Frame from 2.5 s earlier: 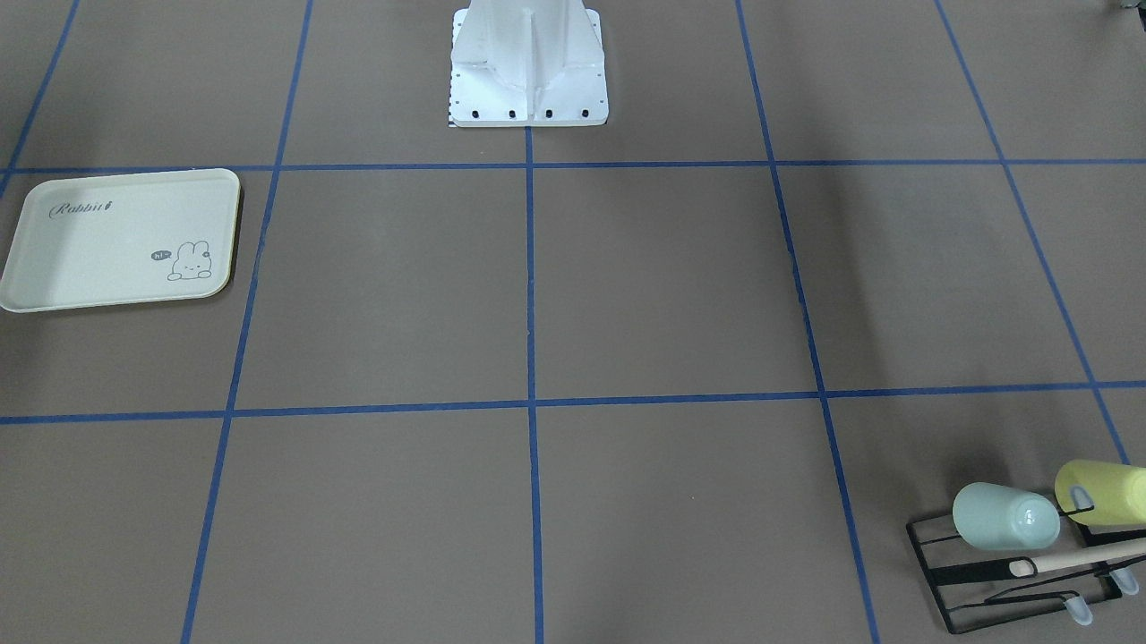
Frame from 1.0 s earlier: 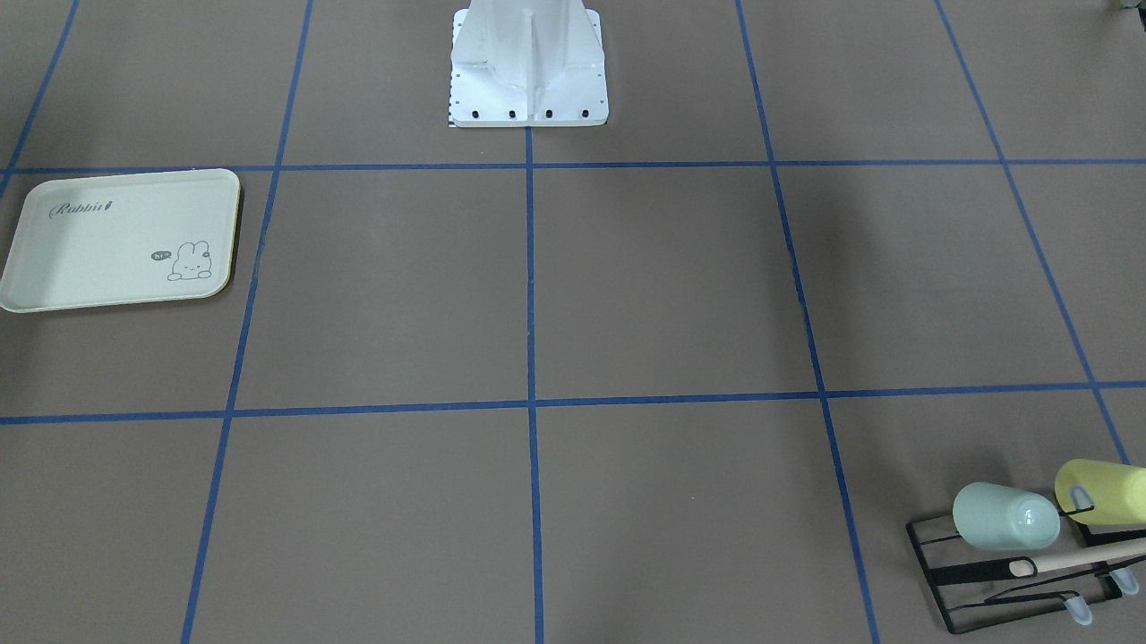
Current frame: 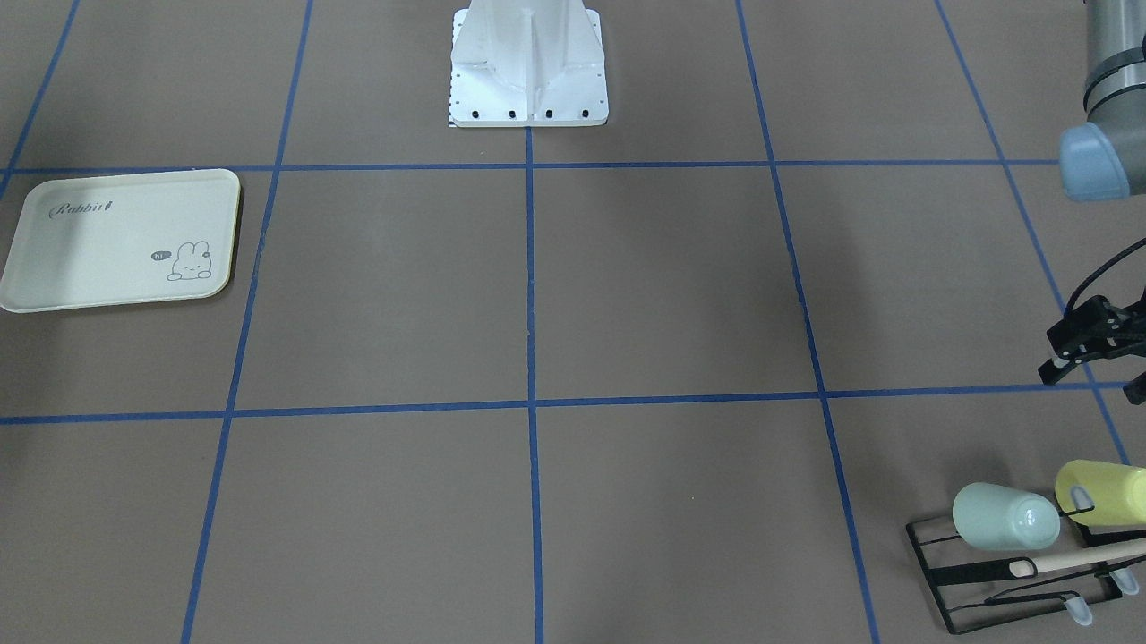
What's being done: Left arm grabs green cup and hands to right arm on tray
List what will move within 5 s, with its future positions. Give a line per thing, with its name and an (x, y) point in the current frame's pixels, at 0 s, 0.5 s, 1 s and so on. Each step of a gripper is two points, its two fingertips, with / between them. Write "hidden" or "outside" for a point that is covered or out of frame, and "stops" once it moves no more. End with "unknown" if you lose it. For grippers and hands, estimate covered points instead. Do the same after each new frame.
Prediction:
pale green cup: (1005, 517) (1005, 517) (1005, 517) (1006, 517) (1009, 517) (1012, 517) (1012, 517) (1012, 517) (1017, 519) (1031, 524) (1035, 517)
robot's left gripper: (1119, 398)/(1041, 381) (1060, 467)/(986, 467) (1043, 499)/(969, 500) (1063, 510)/(989, 510) (1072, 520)/(993, 520) (1064, 520)/(985, 519) (1058, 516)/(984, 516) (1056, 516)/(985, 516) (1045, 518)/(992, 518) (1065, 524)/(1010, 524) (1078, 524)/(1022, 522)

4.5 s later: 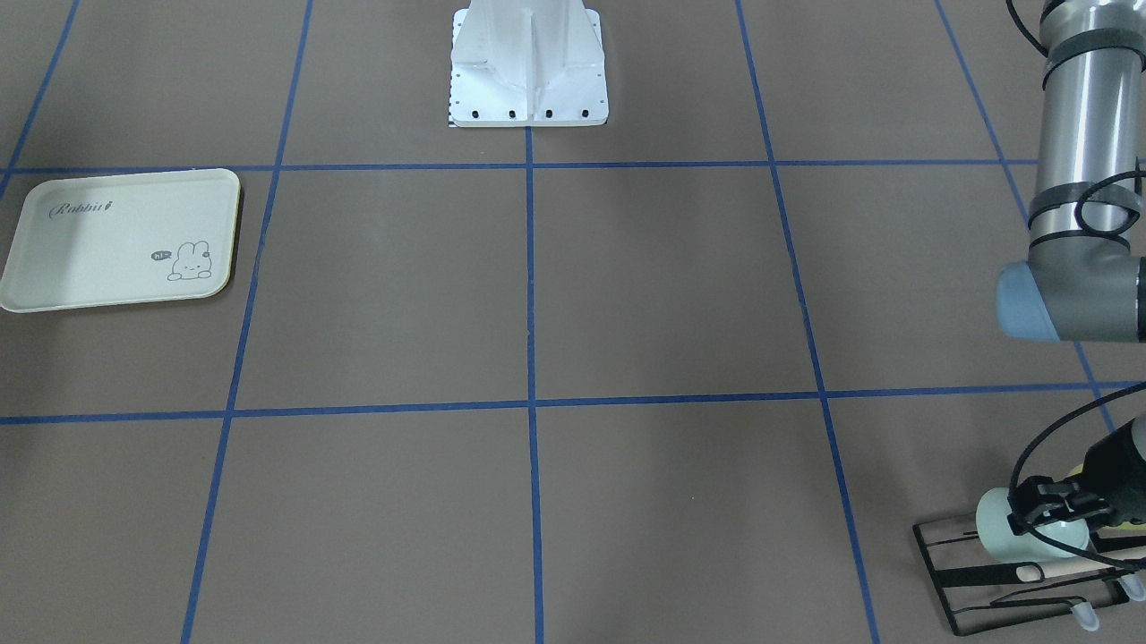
pale green cup: (1031, 524) (1035, 516) (1061, 505) (1099, 492) (1082, 476) (947, 449) (866, 423) (801, 398) (730, 361) (658, 323) (615, 256)
robot's left gripper: (1065, 525)/(1011, 524) (1077, 524)/(1022, 522) (1091, 494)/(1038, 490) outside/(1112, 486) (1137, 469)/(1090, 468) (987, 446)/(949, 446) (865, 410)/(831, 409) (826, 392)/(793, 390) (778, 365)/(744, 362) (686, 322)/(661, 312) (646, 256)/(635, 237)
robot's right gripper: outside outside outside outside outside outside outside (135, 277)/(70, 298) (342, 239)/(285, 261) (428, 170)/(384, 205) (462, 102)/(436, 152)

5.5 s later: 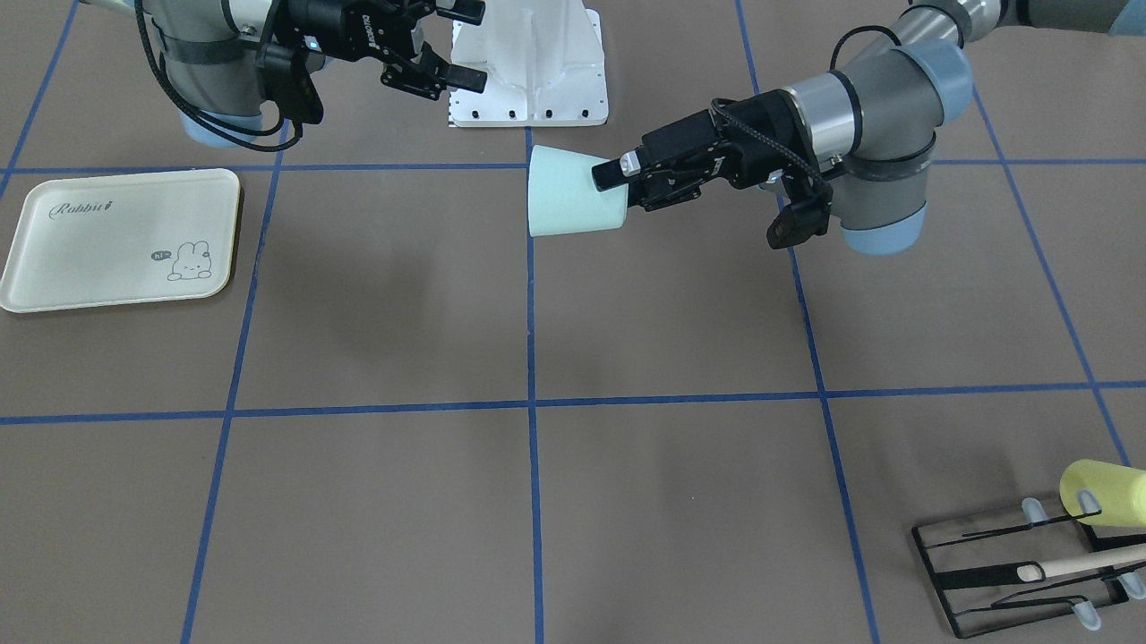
pale green cup: (575, 191) (574, 176) (572, 161) (571, 145) (556, 129) (552, 120) (548, 114) (544, 117) (543, 110) (542, 104) (487, 135)
robot's left gripper: (594, 205)/(591, 182) (596, 174)/(599, 151) (597, 164)/(601, 141) (584, 158)/(586, 137) (571, 142)/(570, 120) (568, 127)/(567, 104) (561, 121)/(559, 99) (560, 118)/(557, 94) (555, 95)/(552, 68) (554, 94)/(551, 67) (562, 104)/(556, 66)
robot's right gripper: (482, 17)/(485, 82) (481, 21)/(490, 78) (482, 45)/(490, 98) (497, 62)/(503, 112) (517, 71)/(519, 119) (523, 81)/(523, 119) (527, 93)/(527, 115) (527, 94)/(527, 115) (526, 104)/(526, 124) (527, 101)/(526, 111) (523, 97)/(523, 100)

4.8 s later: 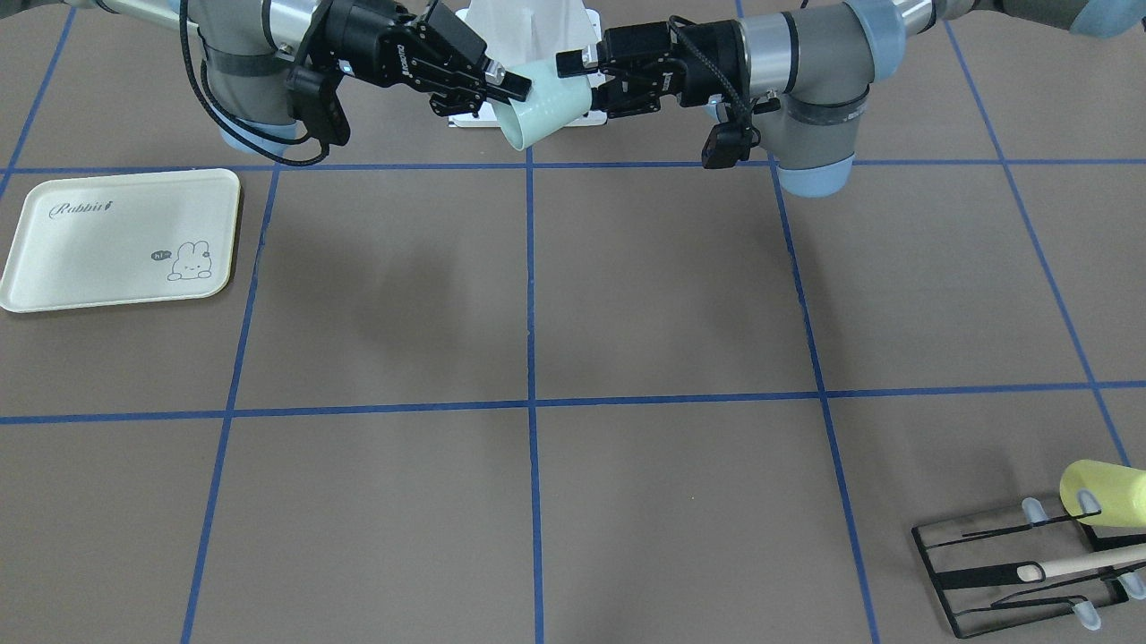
pale green cup: (541, 100) (414, 181) (288, 262) (195, 322) hidden hidden hidden hidden (73, 240) (80, 239) (87, 239)
robot's left gripper: (556, 100)/(551, 67) (567, 102)/(560, 64) (635, 149)/(628, 111) (776, 213)/(754, 178) (920, 219)/(869, 194) (1067, 191)/(996, 172) (1099, 167)/(1029, 146) (1097, 164)/(1029, 145) (1118, 144)/(1051, 131) outside/(1141, 141) outside
robot's right gripper: (527, 94)/(527, 98) (501, 118)/(501, 122) (366, 258)/(365, 260) (137, 328)/(135, 329) (6, 304)/(2, 305) outside (39, 269)/(35, 270) (100, 246)/(96, 247) (99, 239)/(96, 240) (102, 239)/(99, 240) (130, 241)/(127, 242)

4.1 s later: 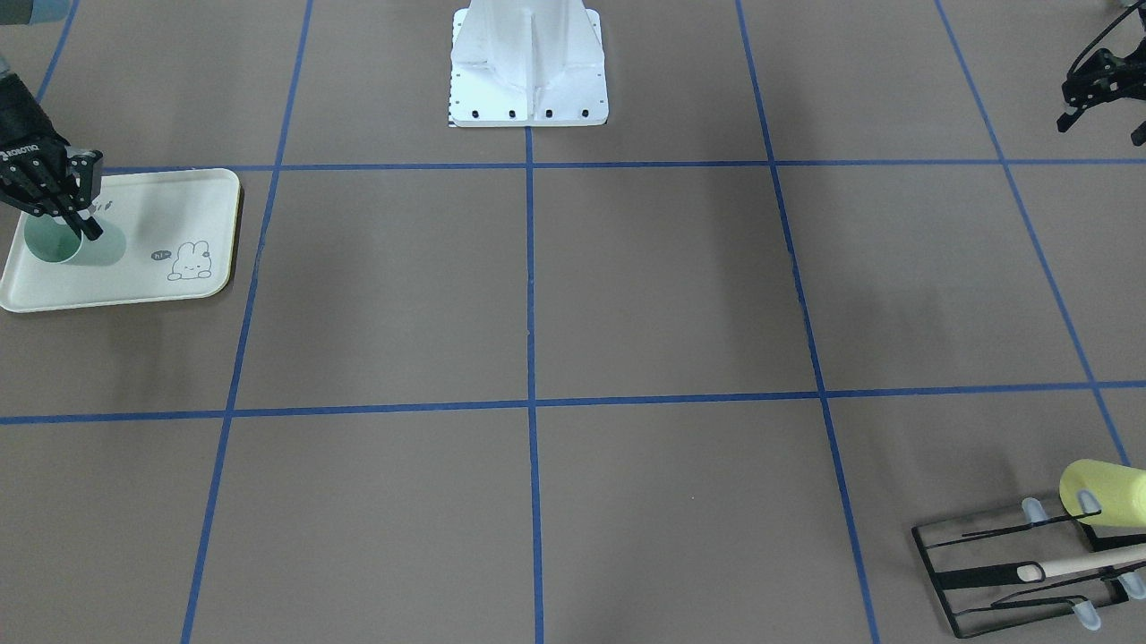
pale green cup: (73, 240) (81, 239) (89, 238) (96, 237) (98, 233) (108, 231) (129, 233) (141, 234) stops
robot's left gripper: (1129, 140)/(1061, 127) outside outside stops
robot's right gripper: (99, 239)/(96, 240) (105, 240)/(102, 241) (131, 241)/(128, 242) (104, 231)/(101, 232) (121, 229)/(117, 229) (143, 223)/(140, 224) (157, 222)/(146, 223) (182, 215)/(129, 224) (200, 198)/(131, 212) (154, 213)/(81, 229) (37, 212)/outside

